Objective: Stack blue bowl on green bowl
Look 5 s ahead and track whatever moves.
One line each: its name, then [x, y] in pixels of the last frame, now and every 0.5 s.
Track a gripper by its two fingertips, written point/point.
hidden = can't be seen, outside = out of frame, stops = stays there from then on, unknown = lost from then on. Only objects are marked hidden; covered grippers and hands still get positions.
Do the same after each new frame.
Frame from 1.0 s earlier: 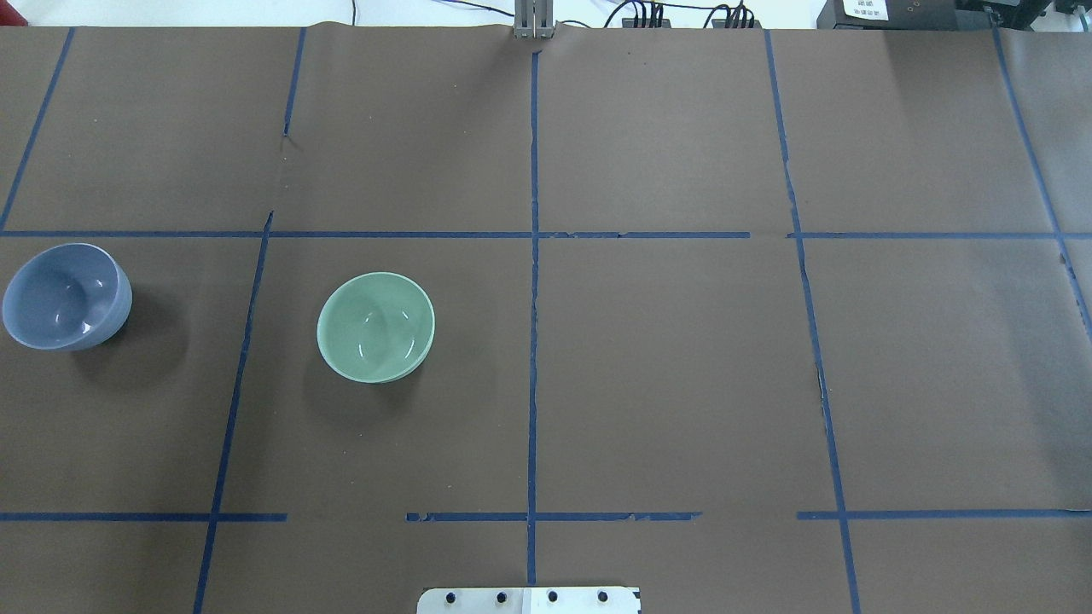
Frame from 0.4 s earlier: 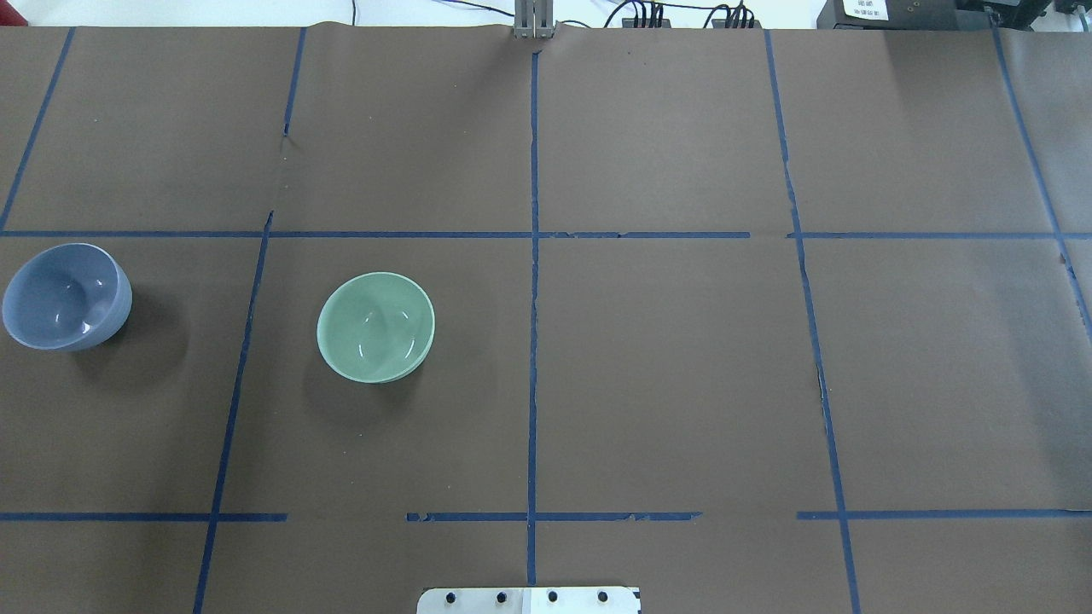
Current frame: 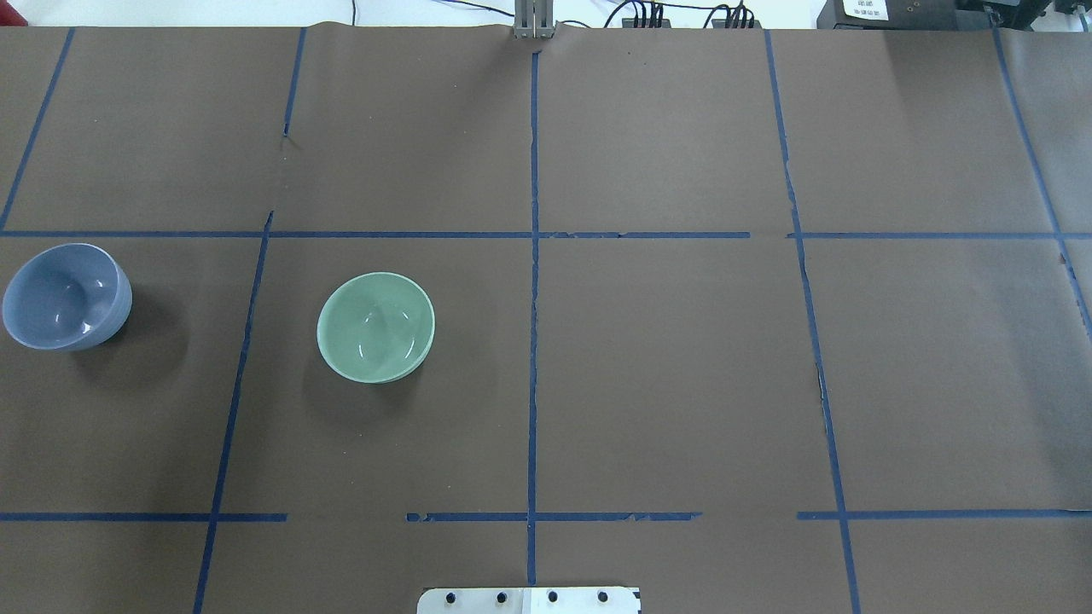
blue bowl: [67, 297] [67, 297] [67, 297] [67, 297] [71, 289] [95, 253] [221, 256] [355, 296] [369, 314] [377, 326] [374, 325]
black gripper: outside outside [31, 285]/[2, 287] [32, 291]/[3, 294] [26, 285]/[10, 287] [40, 255]/[28, 256] [165, 271]/[154, 272] [306, 318]/[296, 318] [321, 335]/[311, 337] [329, 346]/[319, 348] [332, 346]/[315, 353]

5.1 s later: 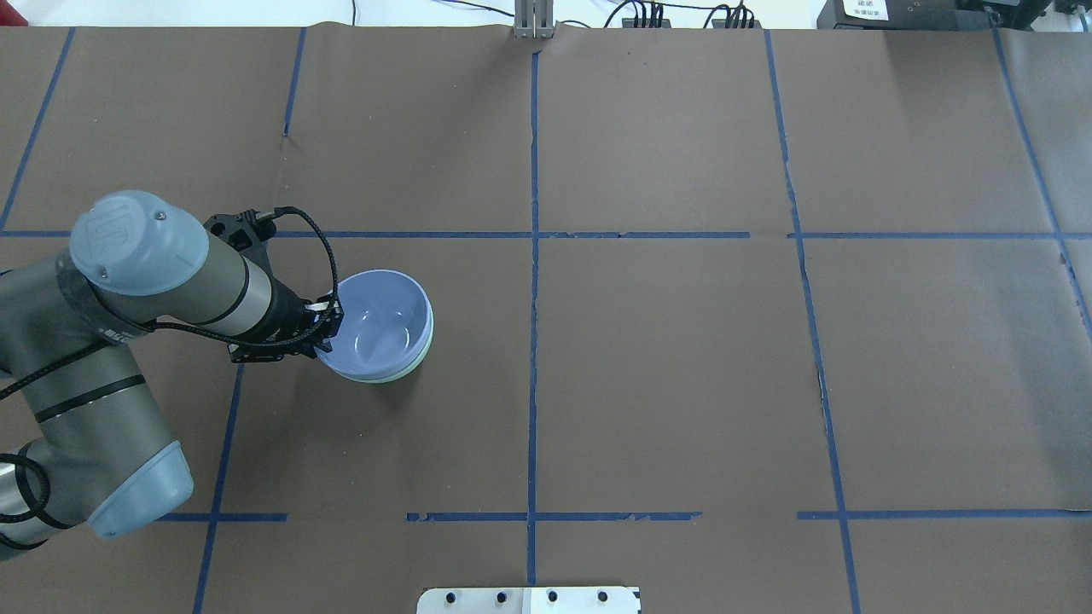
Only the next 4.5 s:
black gripper: [333, 346]/[314, 353] [337, 314]/[300, 317] [160, 280]/[122, 280] outside outside outside outside outside outside outside

